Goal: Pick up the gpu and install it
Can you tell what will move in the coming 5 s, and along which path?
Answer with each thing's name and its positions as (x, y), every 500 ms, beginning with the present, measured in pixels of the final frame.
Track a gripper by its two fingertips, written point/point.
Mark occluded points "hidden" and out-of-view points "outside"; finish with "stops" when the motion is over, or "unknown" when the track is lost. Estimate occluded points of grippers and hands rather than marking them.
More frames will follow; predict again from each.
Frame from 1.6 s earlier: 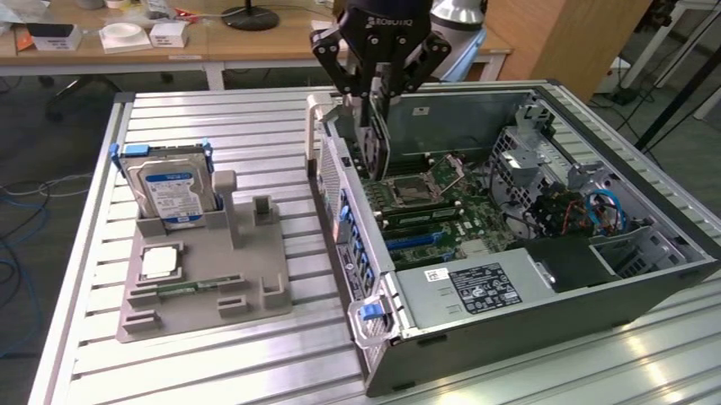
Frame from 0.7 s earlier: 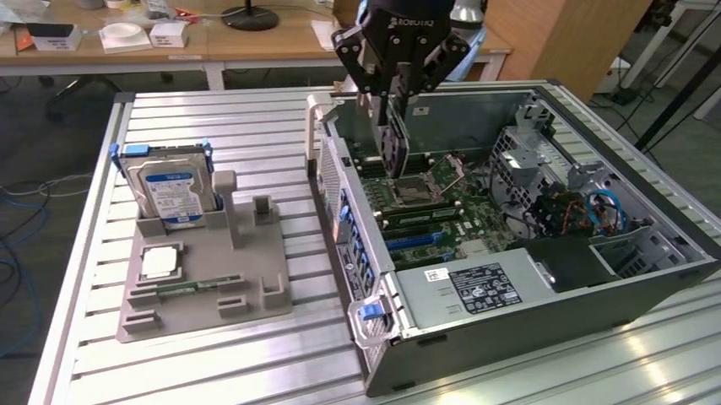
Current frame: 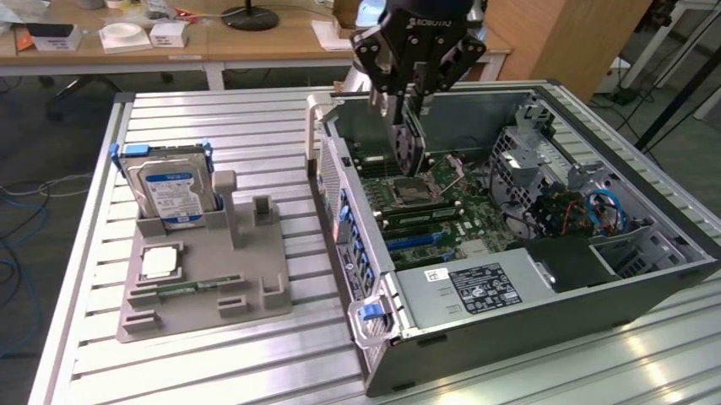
graphics card with metal bracket: (406, 133) (417, 132) (427, 131) (438, 129) (450, 128) (464, 126) (475, 125) stops
gripper: (408, 120)/(395, 120) (419, 119)/(406, 119) (429, 118)/(416, 119) (441, 117)/(428, 118) (454, 116)/(441, 117) (468, 115)/(456, 116) (481, 114)/(470, 115) (488, 113)/(477, 114) stops

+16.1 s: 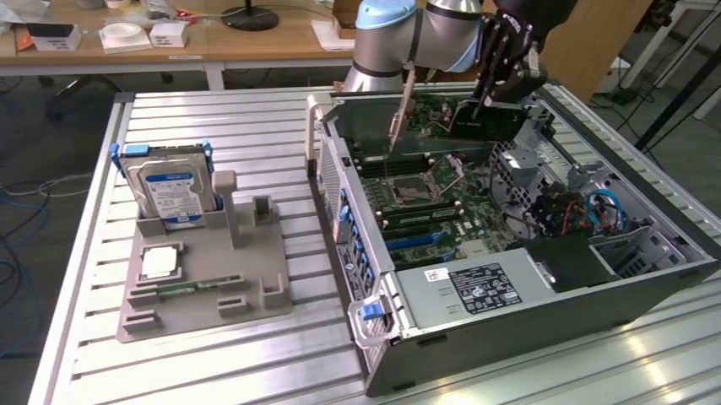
graphics card with metal bracket: (460, 117) (460, 117) (460, 117) (460, 117) (459, 119) (457, 125) (454, 133) (451, 141) (448, 147) (446, 150) (445, 152)
gripper: (476, 109)/(480, 118) (476, 109)/(480, 118) (476, 109)/(480, 118) (476, 109)/(480, 118) (476, 111)/(480, 119) (474, 118)/(477, 126) (470, 126)/(474, 135) (466, 132)/(471, 141) (464, 138)/(469, 146) (462, 142)/(467, 150) (462, 143)/(467, 152)

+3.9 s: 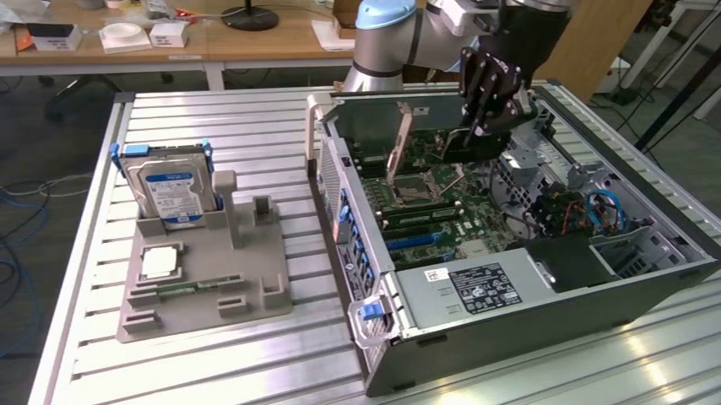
graphics card with metal bracket: (448, 146) (447, 149) (445, 152) (445, 152) (445, 153) (444, 155) (444, 157) stops
gripper: (464, 137)/(469, 145) (462, 141)/(468, 149) (462, 143)/(467, 152) (462, 143)/(467, 152) (461, 145)/(466, 153) (460, 147)/(465, 155) (460, 149)/(465, 157) stops

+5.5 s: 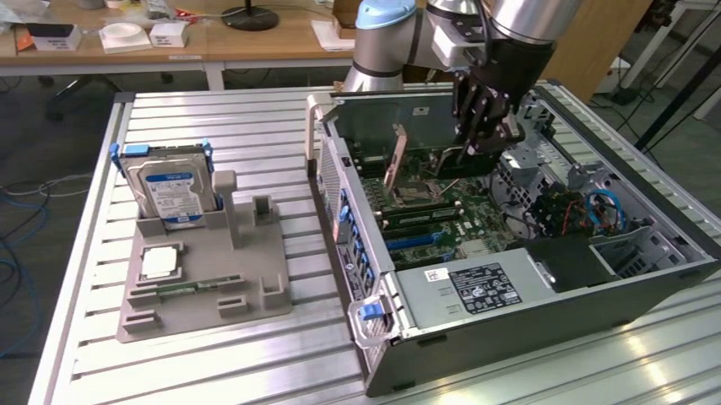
graphics card with metal bracket: (442, 163) (440, 165) (439, 169) (435, 178) (432, 187) (428, 193) (425, 200) (421, 206) (421, 212) (420, 217) (418, 219)
gripper: (458, 154)/(463, 162) (457, 156)/(462, 164) (455, 161)/(460, 169) (454, 168)/(458, 177) (451, 178)/(456, 186) (446, 186)/(451, 195) (437, 192)/(441, 201) (435, 196)/(439, 205) (435, 201)/(439, 210) (434, 207)/(438, 216) (431, 211)/(435, 220)

